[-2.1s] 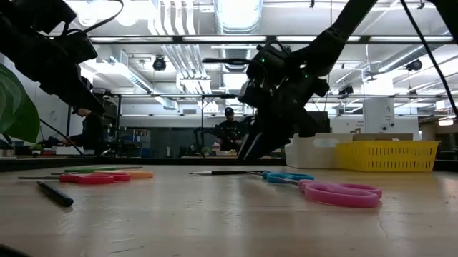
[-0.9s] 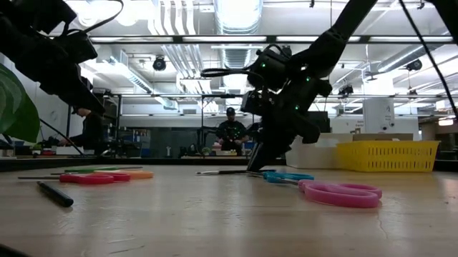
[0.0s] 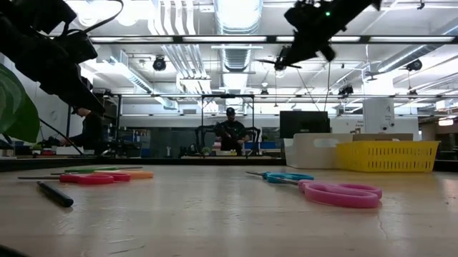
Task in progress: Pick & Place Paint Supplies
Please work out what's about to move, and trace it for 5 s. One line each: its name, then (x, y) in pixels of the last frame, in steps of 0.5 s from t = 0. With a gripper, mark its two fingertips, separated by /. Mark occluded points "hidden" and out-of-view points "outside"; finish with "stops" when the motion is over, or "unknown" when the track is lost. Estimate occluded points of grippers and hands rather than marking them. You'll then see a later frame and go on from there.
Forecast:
black paintbrush with white bristles: (278, 64) (308, 103) hidden hidden hidden hidden hidden hidden hidden hidden hidden
robot's left gripper: (105, 111)/(101, 108) (105, 111)/(101, 108) (105, 111)/(101, 108) (105, 111)/(101, 108) (101, 121)/(98, 119) (97, 129)/(94, 127) (97, 129)/(94, 127) (97, 129)/(94, 127) (97, 129)/(94, 127) (97, 129)/(94, 127) (109, 117)/(107, 114)
robot's right gripper: (283, 65)/(283, 65) (315, 95)/(315, 95) (323, 144)/(324, 144) (319, 149)/(321, 149) (316, 147)/(323, 148) (302, 100)/(308, 103) (300, 38)/(300, 42) (310, 36)/(309, 41) stops

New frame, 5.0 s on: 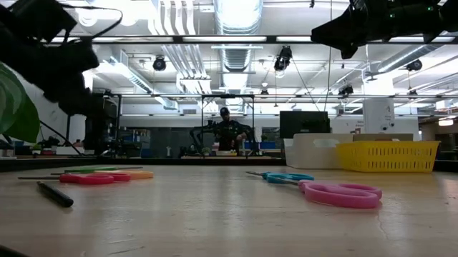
robot's left gripper: (109, 117)/(107, 114) (125, 72)/(124, 56) outside outside outside outside stops

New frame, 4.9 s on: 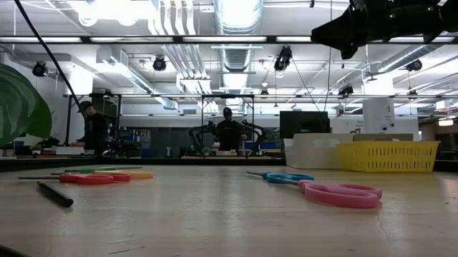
thin black paintbrush: hidden hidden hidden hidden hidden hidden (208, 13) (232, 52) (250, 124) (254, 153) (254, 167)
robot's left gripper: outside outside outside outside outside outside (204, 2)/(204, 2) (228, 49)/(228, 49) (249, 121)/(249, 121) (251, 158)/(251, 158) (246, 167)/(246, 167)

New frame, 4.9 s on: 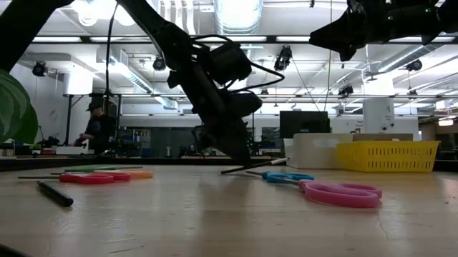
robot's left gripper: (247, 163)/(247, 163) (245, 168)/(247, 168) (248, 158)/(252, 156) (247, 91)/(250, 88) (210, 34)/(211, 31) (160, 23)/(160, 19) (145, 32)/(143, 28) (144, 32)/(143, 29) (144, 34)/(143, 31) (143, 48)/(141, 45) (126, 89)/(123, 87)

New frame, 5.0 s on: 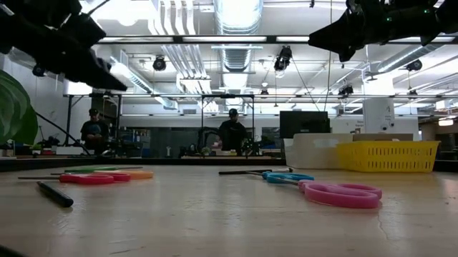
thin black paintbrush: (255, 171) (255, 171) (255, 171) (255, 171) (255, 171) (255, 171) (255, 171) (256, 171) (253, 132) (267, 72) (306, 92)
robot's left gripper: (126, 89)/(123, 87) (122, 96)/(119, 94) (121, 96)/(119, 94) (120, 102)/(117, 100) (108, 137)/(105, 137) (108, 141)/(104, 141) stops
robot's right gripper: (308, 38)/(307, 43) (308, 35)/(306, 40) (280, 63)/(278, 67) (264, 121)/(261, 123) (271, 157)/(266, 157) (276, 173)/(271, 172) (275, 175)/(275, 175) (276, 174)/(275, 174) (267, 137)/(267, 137) (276, 76)/(276, 77) (312, 90)/(313, 90)

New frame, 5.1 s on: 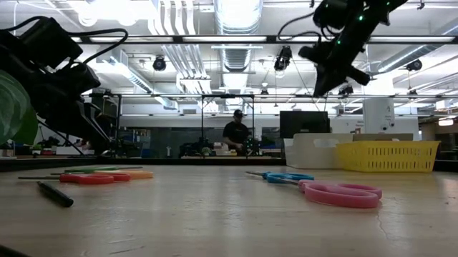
thin black paintbrush: (313, 96) (319, 133) hidden hidden hidden hidden hidden hidden hidden hidden hidden
robot's left gripper: (108, 141)/(104, 141) (108, 141)/(104, 141) (108, 141)/(104, 141) (108, 141)/(104, 141) (108, 141)/(104, 141) (108, 141)/(104, 141) (108, 141)/(104, 141) (108, 141)/(104, 141) (108, 141)/(104, 141) (108, 141)/(104, 141) (120, 126)/(117, 126)
robot's right gripper: (315, 97)/(316, 97) (322, 135)/(323, 135) (315, 154)/(316, 154) (313, 152)/(317, 153) (311, 150)/(317, 151) (300, 111)/(304, 113) (288, 79)/(289, 82) (271, 41)/(270, 46) stops

